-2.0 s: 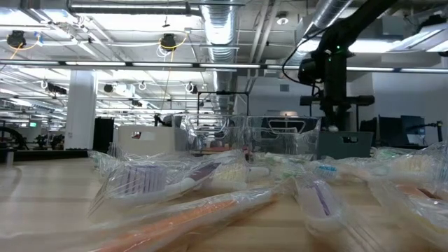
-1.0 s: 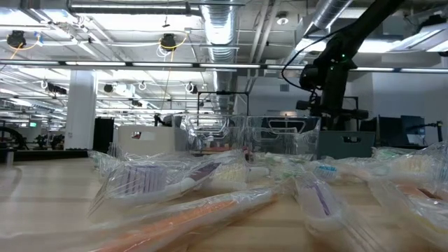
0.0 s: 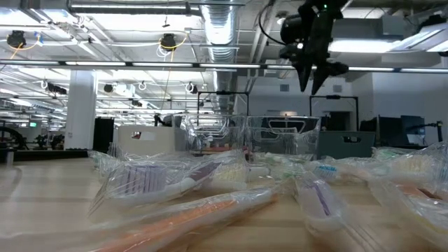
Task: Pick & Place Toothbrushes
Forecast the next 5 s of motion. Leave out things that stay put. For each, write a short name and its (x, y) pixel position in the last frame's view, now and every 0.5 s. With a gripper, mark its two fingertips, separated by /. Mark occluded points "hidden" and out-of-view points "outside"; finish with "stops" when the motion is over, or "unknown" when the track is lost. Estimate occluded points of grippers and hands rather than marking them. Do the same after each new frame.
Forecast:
wrapped purple and white toothbrush: (175, 178) (175, 178) (175, 178) (175, 178) (175, 178) (175, 178) (175, 178) (169, 180) (165, 181) stops
wrapped purple and white toothbrush: (316, 200) (316, 200) (316, 200) (316, 200) (316, 200) (316, 200) (316, 200) (336, 205) (349, 209) stops
robot's right gripper: (302, 92)/(311, 94) (329, 66)/(335, 69) (433, 6)/(445, 13) outside outside outside outside outside outside outside (388, 86)/(388, 86)

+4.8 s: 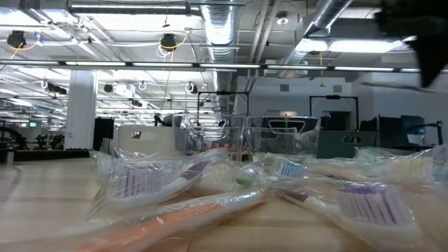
wrapped toothbrush: (414, 89) (357, 97) hidden hidden hidden hidden hidden hidden hidden hidden hidden
robot's right gripper: (424, 87)/(424, 87) (356, 96)/(356, 96) (335, 129)/(335, 129) (331, 146)/(331, 146) (326, 143)/(328, 142) (316, 129)/(325, 126) (280, 81)/(289, 81) (247, 2)/(257, 6) outside outside outside

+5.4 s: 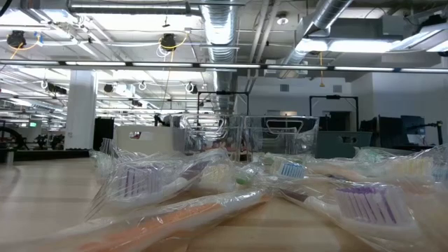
robot's left gripper: outside outside outside outside (166, 54)/(166, 53) (139, 53)/(138, 52) (129, 72)/(128, 72) (174, 13)/(174, 12) (184, 1)/outside outside (162, 21)/(161, 20)
robot's right gripper: outside outside outside outside outside outside outside outside outside outside (254, 5)/(256, 1)

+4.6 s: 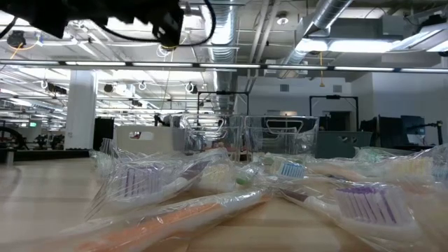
wrapped purple and white toothbrush: (165, 181) (165, 181) (165, 181) (165, 181) (162, 181) (155, 183) (148, 185) (147, 185) (140, 179) (131, 175) (135, 173)
wrapped purple and white toothbrush: (349, 209) (349, 209) (349, 209) (349, 209) (350, 209) (355, 210) (360, 211) stops
robot's left gripper: outside (148, 33)/(147, 32) (72, 10)/(70, 8) outside outside outside outside outside stops
robot's right gripper: outside (247, 28)/(247, 20) (233, 27)/(224, 19) outside (228, 78)/(212, 79) (220, 79)/(196, 65) (208, 167)/(174, 140) (211, 170)/(186, 150) (203, 165)/(190, 154) (199, 164)/(190, 156) (198, 165)/(189, 157)

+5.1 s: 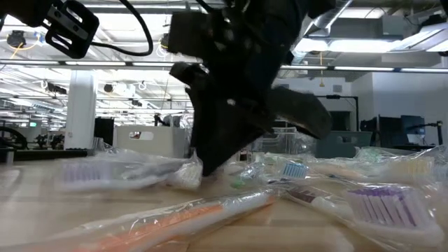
wrapped purple and white toothbrush: (136, 172) (137, 166) (147, 161) (157, 155) (165, 115) (175, 39) (175, 8) hidden hidden hidden hidden
robot's left gripper: outside outside outside outside (106, 13)/(104, 12) (125, 30)/(124, 28) (126, 34)/(125, 33) outside outside (102, 7)/outside (104, 4)/outside
robot's right gripper: (203, 173)/(194, 165) (209, 180)/(206, 178) (210, 165)/(209, 164) (220, 158)/(219, 156) (198, 105)/(196, 103) (189, 32)/(189, 31) (199, 19)/(198, 17) outside outside outside outside

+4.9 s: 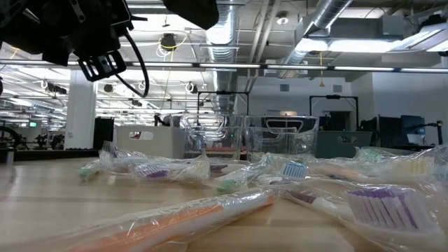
wrapped purple and white toothbrush: hidden hidden hidden hidden hidden hidden (148, 45) (153, 93) hidden hidden hidden
robot's left gripper: (104, 6)/outside outside outside outside outside outside (166, 48)/(166, 46) (156, 98)/(156, 97) (163, 121)/(164, 121) (156, 130)/(157, 130) (155, 131)/(155, 130)
robot's right gripper: outside (142, 6)/(142, 4) (143, 6)/(143, 5) (141, 4)/outside outside outside outside outside outside outside outside

